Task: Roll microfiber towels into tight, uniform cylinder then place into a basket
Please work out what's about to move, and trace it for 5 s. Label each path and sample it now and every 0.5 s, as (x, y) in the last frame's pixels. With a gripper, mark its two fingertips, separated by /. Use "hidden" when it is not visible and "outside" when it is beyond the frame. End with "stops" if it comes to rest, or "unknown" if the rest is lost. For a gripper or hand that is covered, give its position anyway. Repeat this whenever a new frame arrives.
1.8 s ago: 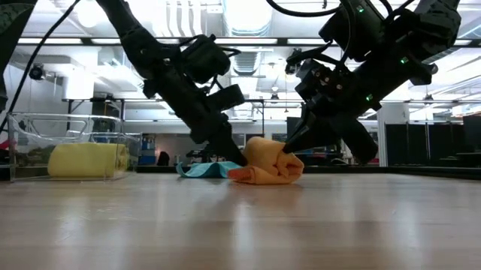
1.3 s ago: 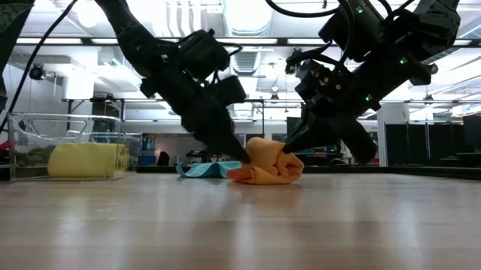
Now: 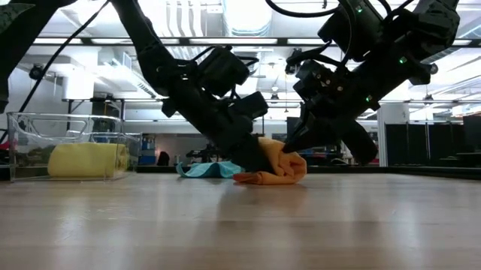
orange microfiber towel: (274, 163) (273, 161) (273, 163) (273, 163) (270, 162) (266, 162) (260, 162) (253, 163) (248, 164) (248, 165) (241, 163)
robot's left gripper: (276, 178)/(276, 178) (274, 167)/(274, 167) (261, 171)/(261, 171) (255, 161)/(255, 161) (254, 176)/(254, 176) (243, 168)/(243, 168) (246, 123)/(246, 123) (271, 130)/(271, 130) (260, 144)/(260, 144) (257, 128)/(257, 128) (251, 143)/(251, 143)
robot's right gripper: (283, 150)/(283, 149) (284, 150)/(284, 150) (286, 152)/(286, 152) (286, 152)/(286, 152) (285, 152)/(285, 152) (285, 152)/(285, 152) (285, 153)/(285, 153) (284, 163)/(284, 163) (271, 148)/(271, 148) (276, 152)/(276, 152) (263, 140)/(263, 140)

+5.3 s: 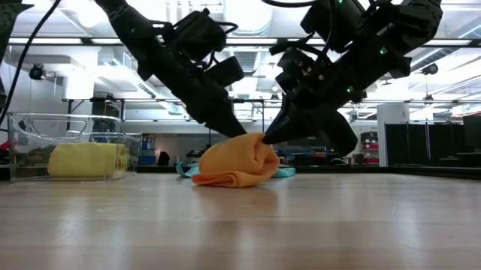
orange microfiber towel: (238, 162) (238, 163) (241, 166) (242, 169) (240, 168) (240, 168) (240, 168) (239, 166) (238, 164) (213, 131) (152, 89)
robot's left gripper: (250, 141)/(250, 141) (244, 136)/(244, 136) (239, 164)/(239, 164) (237, 175)/(237, 175) (240, 131)/(240, 131) (221, 116)/(216, 117) (239, 143)/(222, 158) (235, 171)/(214, 189) (233, 176)/(228, 185) (218, 121)/(217, 121) (146, 88)/(146, 88)
robot's right gripper: (264, 141)/(264, 141) (265, 141)/(265, 141) (266, 143)/(266, 143) (282, 128)/(282, 121) (276, 137)/(273, 131) (295, 111)/(293, 110) (302, 104)/(301, 104) (302, 104)/(301, 104) stops

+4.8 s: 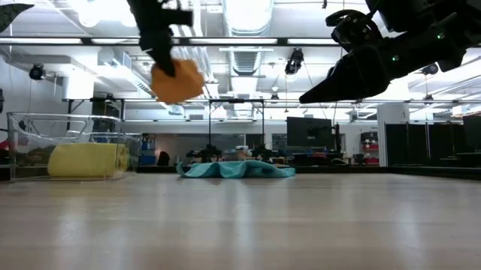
orange microfiber towel: (177, 81) (113, 101) (88, 125) (66, 145) (75, 151) stops
robot's left gripper: (179, 77)/(179, 77) (118, 95)/(118, 95) (73, 105)/(73, 105) (70, 132)/(70, 132) (84, 143)/(83, 139) (104, 136)/(102, 133) (121, 113)/(118, 116) (108, 131)/(104, 134) (142, 109)/(141, 113) (178, 141)/(175, 144) (184, 161)/(176, 166)

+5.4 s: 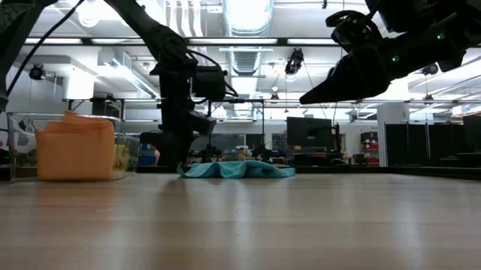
teal microfiber towel: (235, 170) (237, 167) (236, 126) (243, 123) (292, 143) (285, 154) (275, 160) (266, 164) (262, 164) (261, 162) (260, 160)
robot's left gripper: (182, 167)/(175, 172) (184, 165)/(183, 165) (236, 36)/(236, 36) outside (287, 17)/(287, 17) (231, 123)/(231, 123) outside (240, 83)/(240, 83) (237, 109)/(237, 109) (231, 101)/(231, 101) (226, 102)/(226, 102)
robot's right gripper: (300, 101)/(300, 101) (301, 101)/(300, 102) (296, 94)/(296, 94) (304, 68)/(301, 70) (333, 66)/(332, 68) (335, 91)/(333, 90) (324, 77)/(325, 74) (329, 84)/(329, 82) (304, 139)/(303, 128) (282, 163)/(283, 147) (289, 174)/(286, 161)

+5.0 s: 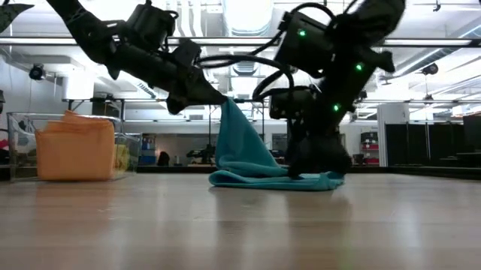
teal microfiber towel: (260, 160) (262, 159) (265, 158) (280, 152) (293, 153) (290, 164) (290, 164) (290, 164) (294, 160) (297, 157) (287, 161)
robot's left gripper: (226, 102)/(226, 102) (226, 101)/(226, 101) (226, 102)/(226, 102) (220, 96)/(220, 96) (224, 110)/(224, 110) (232, 120)/(232, 120) stops
robot's right gripper: (289, 174)/(286, 161) (280, 164)/(279, 156) (269, 163)/(269, 160) (310, 96)/(310, 96) (362, 137)/(362, 137) (353, 136)/(360, 139) (354, 169)/(359, 171) (341, 170)/(347, 170) (331, 155)/(331, 155) (325, 120)/(325, 120) (345, 153)/(350, 154)

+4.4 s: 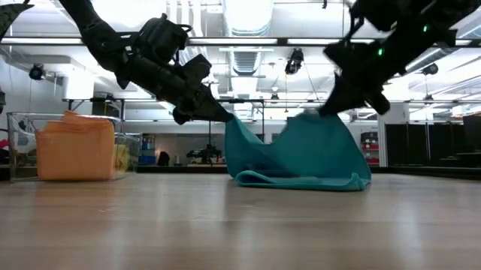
teal microfiber towel: (298, 156) (288, 160) (282, 164) (281, 165) (281, 165) (280, 165) (280, 165) (286, 160) (294, 145) (295, 122) (262, 109)
robot's left gripper: (232, 119)/(232, 119) (231, 121)/(231, 121) (231, 121)/(231, 121) (231, 121)/(231, 121) (231, 121)/(231, 121) (230, 122)/(230, 122) (230, 122)/(230, 122) (230, 122)/(230, 122) (237, 101)/(237, 101) (238, 56)/(238, 56) (229, 28)/(229, 28)
robot's right gripper: (320, 114)/(320, 114) (345, 152)/(348, 153) (334, 144)/(344, 143) (321, 154)/(324, 153) (315, 169)/(313, 168) (319, 173)/(316, 172) (316, 175)/(313, 174) (316, 163)/(316, 163) (333, 96)/(333, 96) (338, 68)/(338, 68) (334, 31)/(334, 31)

